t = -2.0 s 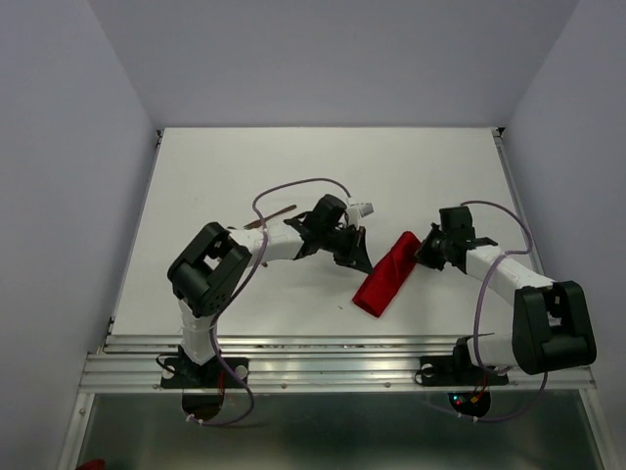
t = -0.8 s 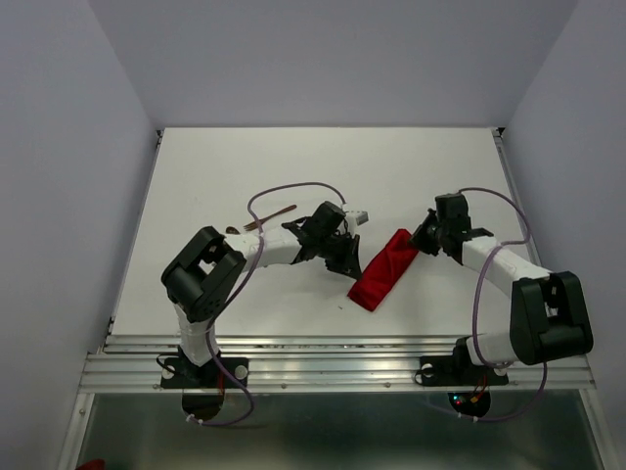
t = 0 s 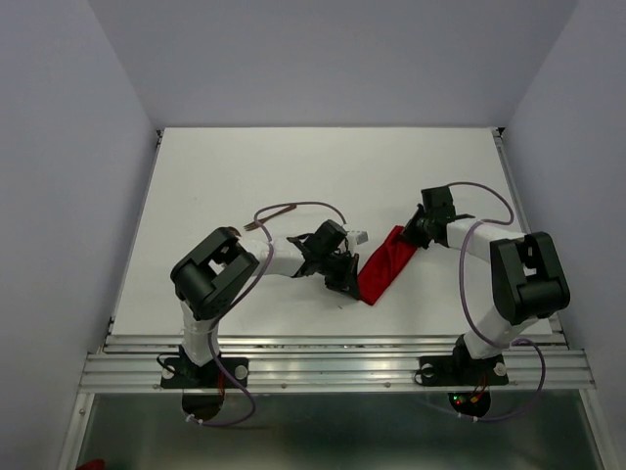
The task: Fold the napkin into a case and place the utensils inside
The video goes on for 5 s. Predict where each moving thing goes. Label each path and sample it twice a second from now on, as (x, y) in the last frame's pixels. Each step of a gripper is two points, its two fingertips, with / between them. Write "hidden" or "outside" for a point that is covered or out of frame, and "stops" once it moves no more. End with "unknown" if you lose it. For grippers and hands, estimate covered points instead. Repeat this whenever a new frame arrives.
red folded napkin: (386, 264) (386, 262) (382, 260) (378, 258) stops
brown wooden spoon: (246, 246) (246, 246) (246, 246) (246, 246) (246, 246) (246, 246) (248, 241) stops
robot's left gripper: (360, 297)/(360, 297) (361, 281)/(361, 281) (356, 284)/(356, 284) (346, 276)/(346, 276) (306, 220)/(316, 220) (238, 245)/(259, 237) (257, 251)/(277, 242) (276, 219)/(297, 215) (257, 224)/(282, 225) (240, 209)/(264, 207) (242, 232)/(265, 226)
robot's right gripper: (402, 238)/(402, 238) (410, 227)/(410, 227) (409, 238)/(409, 238) (402, 239)/(402, 239) (399, 202)/(408, 208) (401, 221)/(414, 228) (399, 226)/(412, 233) (398, 226)/(411, 233) (397, 228)/(410, 235) stops

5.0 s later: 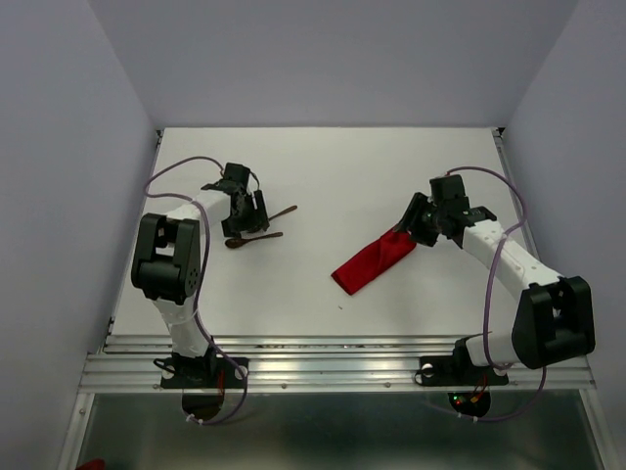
brown wooden spoon: (252, 239) (255, 248) (259, 255) (279, 254) (309, 250) (342, 256) (347, 264) (352, 261) stops
robot's left gripper: (242, 236)/(265, 230) (249, 250)/(272, 244) (259, 255)/(272, 253) (285, 248)/(285, 248) (312, 248)/(312, 248) (349, 256)/(349, 256) (352, 266)/(352, 266) (357, 263)/(357, 263) (359, 260)/(359, 260) (356, 262)/(356, 262) (353, 265)/(353, 265)
robot's right gripper: (393, 230)/(406, 237) (391, 231)/(404, 238) (386, 232)/(403, 241) (400, 226)/(421, 239) (424, 226)/(437, 235) (424, 231)/(425, 232) (416, 231)/(418, 232) (413, 230)/(414, 231) (409, 233)/(410, 234) stops

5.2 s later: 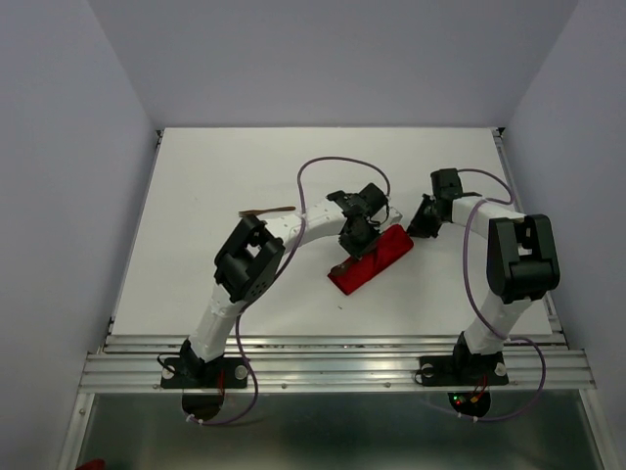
brown wooden spoon: (353, 258) (366, 253) stops
brown wooden fork: (266, 211) (266, 211) (266, 211) (266, 211) (266, 211) (266, 211) (266, 211) (266, 211) (266, 211) (269, 211) (284, 222)
robot's left gripper: (359, 261)/(359, 261) (370, 256)/(370, 256) (370, 255)/(370, 255) (365, 251)/(367, 253) (361, 248)/(368, 256) (349, 235)/(361, 246) (274, 199)/(293, 199) (268, 201)/(288, 202) (264, 202)/(284, 209) (274, 208)/(278, 210) (283, 213)/(283, 213)
robot's right gripper: (406, 232)/(408, 233) (402, 233)/(405, 234) (401, 233)/(403, 235) (401, 233)/(403, 235) (401, 233)/(405, 236) (413, 221)/(418, 223) (414, 218)/(419, 221) (412, 221)/(417, 224) stops

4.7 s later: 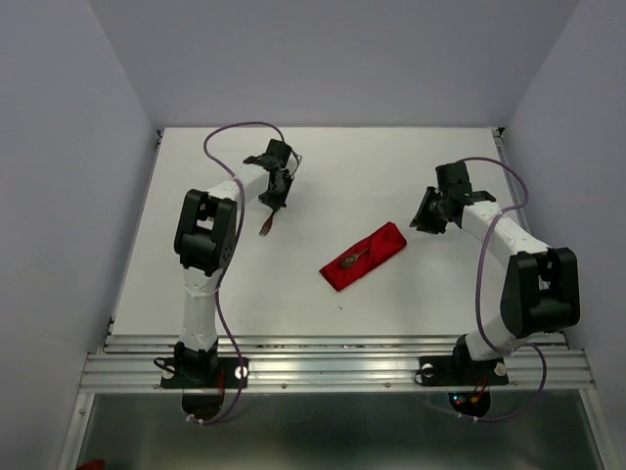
brown wooden fork: (274, 212) (290, 228) (295, 233) (295, 235) (321, 257) (336, 273) (336, 280) (342, 275) (352, 268) (357, 264) (357, 265)
robot's left gripper: (276, 209)/(276, 209) (291, 220)/(292, 220) (294, 230)/(305, 231) (297, 233)/(297, 233) (331, 253)/(331, 253) (342, 272)/(342, 272) (341, 278)/(341, 278) (346, 277)/(346, 277) (354, 272)/(354, 272) (361, 269)/(361, 269) (359, 264)/(363, 269)
robot's right gripper: (412, 224)/(417, 227) (411, 225)/(416, 228) (411, 229)/(416, 231) (410, 228)/(414, 231) (407, 229)/(411, 232) (409, 221)/(410, 222) (404, 226)/(406, 227) (401, 228)/(403, 229) (401, 232)/(402, 233) (396, 235)/(398, 236) (396, 235)/(398, 236)

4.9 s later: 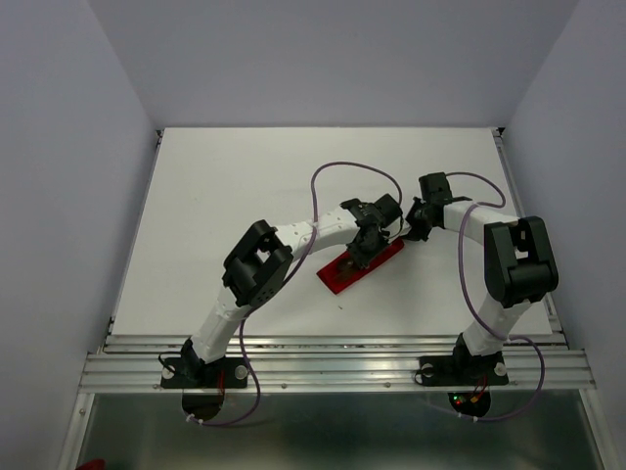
robot's left gripper: (361, 266)/(362, 268) (355, 268)/(360, 274) (356, 272)/(357, 273) (360, 266)/(361, 268) (359, 263)/(364, 269) (352, 260)/(358, 266) (321, 282)/(321, 282) (329, 282)/(329, 282) (333, 284)/(333, 284) (339, 280)/(339, 280) (334, 282)/(334, 282)

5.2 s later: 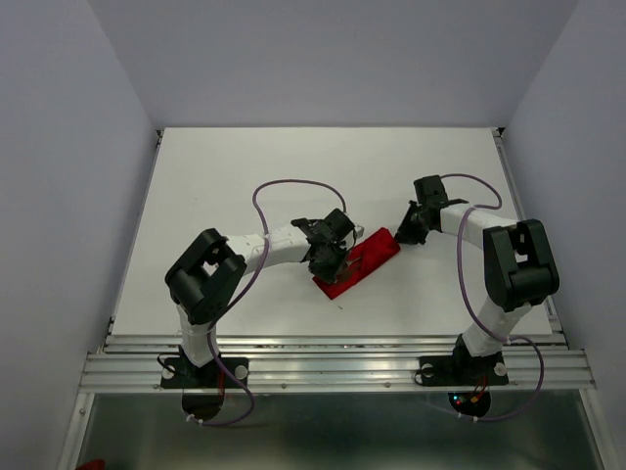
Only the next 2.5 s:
robot's left gripper: (332, 283)/(332, 283) (330, 284)/(330, 284) (328, 286)/(328, 286) (331, 285)/(331, 285) (338, 277)/(338, 277) (334, 254)/(336, 255)
robot's right gripper: (394, 239)/(396, 240) (393, 239)/(395, 240) (393, 240)/(395, 241) (392, 240)/(394, 241) (393, 240)/(395, 241) (413, 199)/(440, 216)

